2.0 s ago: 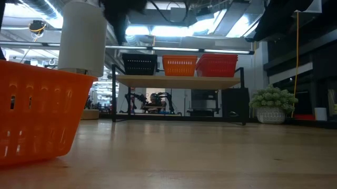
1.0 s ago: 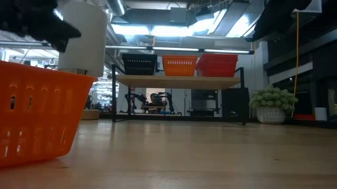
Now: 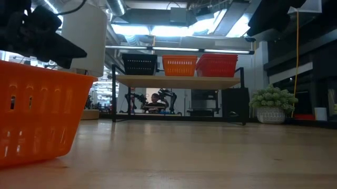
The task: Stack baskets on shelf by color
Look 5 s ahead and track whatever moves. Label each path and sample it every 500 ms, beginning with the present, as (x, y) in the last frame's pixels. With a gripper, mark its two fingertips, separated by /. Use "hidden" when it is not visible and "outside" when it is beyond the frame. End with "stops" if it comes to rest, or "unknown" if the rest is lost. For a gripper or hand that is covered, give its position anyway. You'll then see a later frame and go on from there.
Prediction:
orange plastic basket: (38, 111) (38, 111) (38, 111) (38, 111) (38, 111) (47, 111) (62, 110) (134, 113) (180, 115) stops
robot's right gripper: (244, 32)/(244, 39) (237, 30)/(238, 36) (234, 33)/(236, 39) (205, 31)/(205, 37) (127, 8)/(130, 19) (5, 30)/(19, 41) (67, 110)/(71, 110) (166, 106)/(163, 103) (190, 92)/(186, 88) (212, 67)/(208, 65) (218, 79)/(212, 76)

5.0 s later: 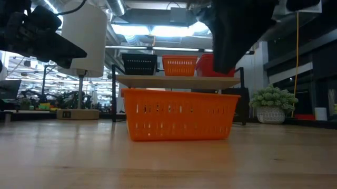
orange plastic basket: (180, 115) (180, 115) (150, 114) (148, 114) (148, 113) (149, 112) (149, 111) (150, 110) (150, 109) (153, 62) (161, 7)
robot's right gripper: (218, 79)/(212, 76) (258, 107)/(241, 107) (190, 111)/(189, 105) (183, 83)/(183, 81) (139, 76)/(143, 76) (140, 99)/(144, 97) (135, 100)/(138, 96) (140, 102)/(144, 98) (153, 112)/(156, 109) (155, 77)/(155, 77) outside

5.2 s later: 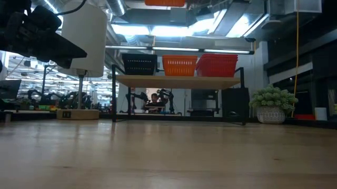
orange plastic basket: (165, 1) (171, 29) (177, 28) (183, 27) (185, 32) (180, 41) (179, 48) (180, 54) (180, 55) (180, 59) (181, 62)
robot's right gripper: outside (177, 25)/(177, 25) (189, 27)/(189, 27) (206, 19)/(206, 19) (187, 32)/(187, 32) (183, 39)/(183, 39) (183, 51)/(183, 51) (185, 51)/(185, 51) (186, 52)/(187, 51) (182, 36)/(183, 37) (211, 35)/(210, 41)

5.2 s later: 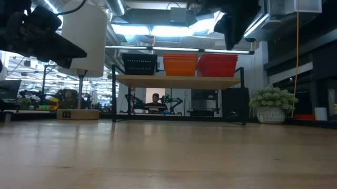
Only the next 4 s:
robot's right gripper: (229, 46)/(224, 51) (237, 37)/(234, 39) (246, 36)/(245, 39) (258, 40)/(253, 44) (264, 45)/(259, 49) stops

